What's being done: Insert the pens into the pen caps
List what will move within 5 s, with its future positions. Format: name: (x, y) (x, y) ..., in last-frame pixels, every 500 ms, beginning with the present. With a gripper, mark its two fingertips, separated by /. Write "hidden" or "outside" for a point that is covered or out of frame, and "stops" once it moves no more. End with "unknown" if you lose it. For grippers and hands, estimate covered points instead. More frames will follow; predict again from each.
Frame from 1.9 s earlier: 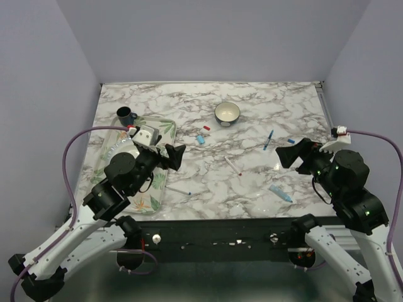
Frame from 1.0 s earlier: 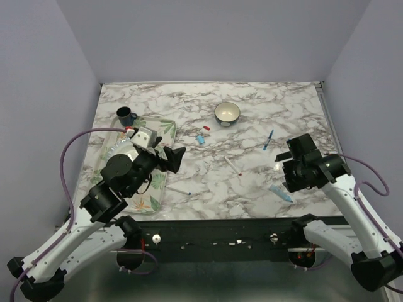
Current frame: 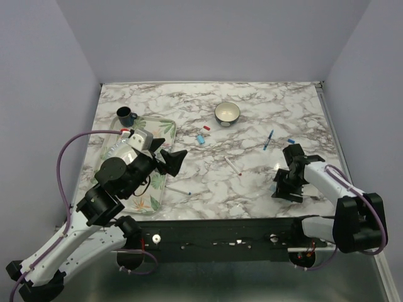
light blue highlighter pen: (281, 193) (283, 192) hidden hidden (250, 154) (239, 158) (228, 162) (225, 165) (226, 167) (251, 156) (269, 155)
robot's left gripper: (166, 139)/(186, 150) (166, 139)/(186, 150) (167, 139)/(188, 150) (169, 139)/(190, 150) (193, 136)/(209, 143) (216, 145)/(226, 151) (226, 155)/(226, 155) (231, 163)/(231, 163) (231, 166)/(231, 166) (215, 151)/(226, 156) (192, 130)/(208, 126)
robot's right gripper: (276, 182)/(274, 196) (277, 184)/(275, 194) (279, 185)/(279, 185) (272, 173)/(272, 173) (231, 167)/(231, 167) (218, 173)/(218, 173) (216, 170)/(219, 169) (223, 180)/(224, 176) (221, 179)/(221, 179) (244, 166)/(244, 166) (261, 165)/(261, 165)

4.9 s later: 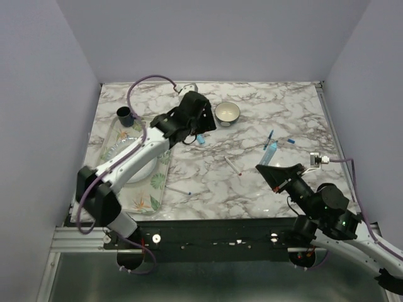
light blue highlighter pen: (268, 155) (271, 157) (269, 157) (268, 158) (259, 162) (230, 170) (204, 167) (195, 169) (193, 167) (195, 165) (197, 164)
light blue highlighter cap: (200, 139) (200, 139) (200, 139) (198, 140) (194, 143) hidden (197, 143) (195, 142) (193, 142) (193, 145) (196, 148)
robot's left gripper: (195, 127)/(212, 123) (188, 140)/(200, 137) (193, 143)/(204, 140) (193, 143)/(201, 140) (192, 140)/(196, 139) (202, 132)/(205, 131) (196, 146)/(200, 145) (194, 144)/(198, 143) (192, 144)/(195, 144) (193, 147)/(196, 146) (196, 151)/(200, 150)
robot's right gripper: (259, 164)/(259, 164) (262, 166)/(262, 166) (261, 167)/(261, 167) (260, 169)/(260, 169) (255, 171)/(255, 171) (227, 184)/(227, 184) (203, 177)/(203, 177) (195, 183)/(195, 183) (194, 181)/(194, 181) (195, 179)/(195, 179) (197, 176)/(197, 176)

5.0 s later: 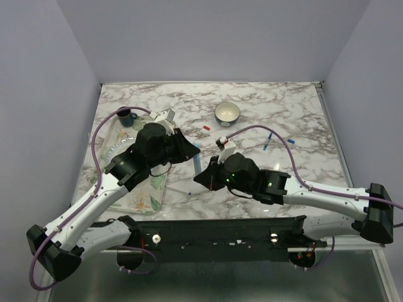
light blue highlighter pen: (197, 164) (198, 162) (206, 158) (213, 161) (214, 175) (211, 178) (210, 177) (212, 167) (231, 157) (246, 161) (248, 170)
light blue highlighter cap: (196, 148) (197, 147) (205, 143) (212, 146) (211, 160) (209, 163) (205, 163) (207, 153) (231, 142) (247, 149) (248, 159)
robot's left gripper: (196, 151)/(200, 150) (198, 150)/(201, 150) (198, 159)/(209, 160) (200, 149)/(209, 156) (212, 150)/(217, 157) (215, 157)/(215, 158) (212, 155)/(212, 156) (215, 155)/(214, 156) (220, 152)/(226, 159) (186, 136)/(207, 144) (167, 137)/(190, 144)
robot's right gripper: (197, 176)/(197, 176) (199, 175)/(199, 175) (199, 165)/(199, 165) (212, 176)/(212, 176) (213, 190)/(213, 190) (210, 191)/(210, 191) (212, 187)/(212, 187) (213, 183)/(213, 183) (228, 170)/(228, 170) (237, 178)/(237, 178) (249, 182)/(249, 182)

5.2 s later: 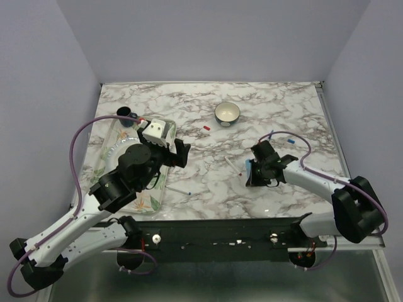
white pen with red end: (233, 165) (233, 165) (233, 165) (233, 165) (233, 165) (232, 166) (224, 157) (223, 153) (224, 153) (227, 153) (235, 156)
robot's left gripper: (167, 137)/(190, 144) (165, 137)/(189, 144) (162, 135)/(185, 142) (158, 135)/(182, 141) (156, 136)/(180, 141) (159, 138)/(181, 143) (180, 160)/(196, 164) (210, 166)/(220, 172) (226, 166)/(229, 168) (231, 165)/(231, 165) (233, 166)/(233, 166)
robot's right gripper: (250, 184)/(250, 184) (249, 184)/(255, 184) (250, 173)/(255, 173) (233, 165)/(238, 164) (228, 162)/(232, 160) (232, 163)/(232, 163) (223, 154)/(223, 154) (224, 149)/(224, 149) (223, 151)/(224, 151) (227, 149)/(227, 149) (224, 155)/(225, 154)

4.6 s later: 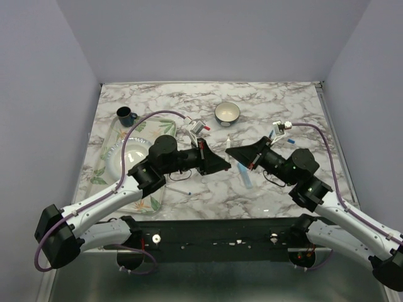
white pen with red end: (227, 153) (238, 157) (249, 160) (257, 164) (263, 167) (264, 168) (264, 168) (264, 169) (263, 170) (264, 172) (267, 173)
small red pen cap: (207, 128) (207, 128) (207, 128) (207, 128) (207, 128) (207, 128) (208, 130) (215, 138) (223, 152) (225, 161) (225, 161)
robot's left gripper: (231, 165)/(231, 165) (233, 168)/(233, 168) (218, 152)/(231, 157) (198, 120)/(212, 114) (201, 115)/(208, 112) (205, 119)/(211, 117) (207, 127)/(212, 125) (213, 134)/(218, 133) (225, 149)/(230, 150) (228, 153)/(234, 154) (203, 126)/(212, 120)
robot's right gripper: (227, 149)/(227, 149) (225, 157)/(225, 156) (238, 152)/(239, 152) (258, 163)/(259, 163) (260, 166)/(260, 166) (259, 166)/(260, 166) (259, 166)/(260, 166) (258, 168)/(259, 167) (258, 169)/(258, 168) (258, 171)/(259, 170) (262, 172)/(262, 172)

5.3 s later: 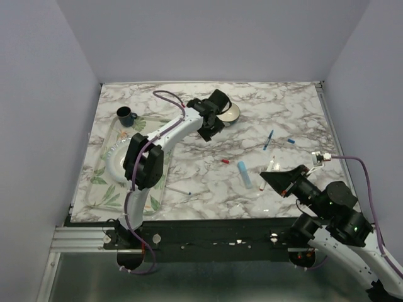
white pen with red end: (268, 173) (270, 174) (273, 176) (274, 176) (272, 177) (254, 185) (242, 182) (237, 178) (236, 176) stops
small red pen cap: (225, 161) (225, 161) (225, 161) (225, 161) hidden (229, 145) (234, 147) (236, 149) (236, 152) stops
robot's left gripper: (210, 139)/(218, 132) (222, 154)/(228, 146) (224, 163)/(229, 156) (224, 165)/(227, 161) (218, 167)/(218, 167) (226, 148)/(226, 148) (240, 147)/(240, 147) (237, 153)/(237, 153) (237, 154)/(237, 154) stops
robot's right gripper: (262, 171)/(263, 171) (265, 173)/(266, 173) (268, 173)/(268, 173) (270, 173)/(270, 173) (269, 174)/(270, 174) (247, 185)/(248, 185) (234, 184)/(235, 184) (231, 178)/(231, 178) (231, 176)/(231, 176) stops

